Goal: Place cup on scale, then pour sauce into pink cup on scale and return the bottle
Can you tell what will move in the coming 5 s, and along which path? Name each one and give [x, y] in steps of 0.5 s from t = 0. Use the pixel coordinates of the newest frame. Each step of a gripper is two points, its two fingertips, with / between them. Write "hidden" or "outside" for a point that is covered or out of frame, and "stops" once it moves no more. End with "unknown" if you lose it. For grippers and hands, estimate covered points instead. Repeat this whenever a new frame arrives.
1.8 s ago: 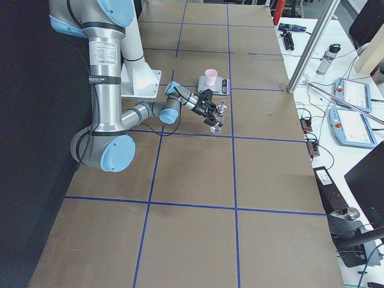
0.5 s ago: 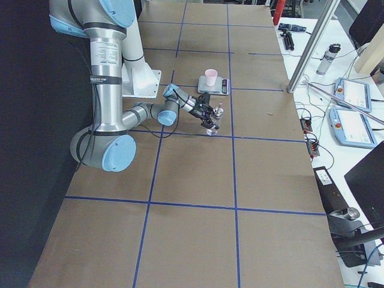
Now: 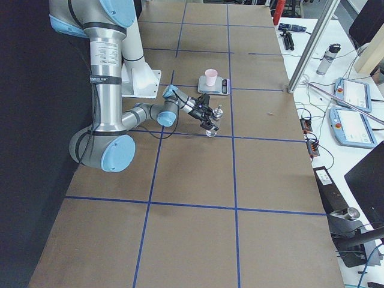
robot's right gripper: [219, 122]/[218, 130] [219, 122]/[218, 130] [219, 122]/[218, 130] [218, 122]/[218, 131] [218, 121]/[217, 131] [217, 119]/[216, 131] [214, 120]/[213, 132] [208, 121]/[207, 133] [198, 117]/[197, 129] [194, 107]/[193, 120] [201, 115]/[203, 129]

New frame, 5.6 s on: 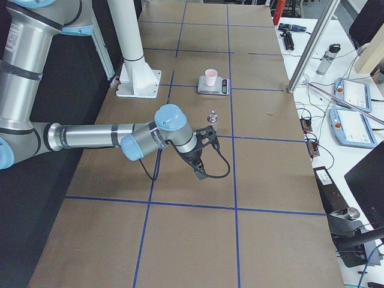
robot's right gripper: [199, 157]/[205, 176] [190, 175]/[195, 195] [189, 175]/[191, 196] [193, 174]/[195, 195] [204, 181]/[206, 202] [218, 179]/[219, 201] stops

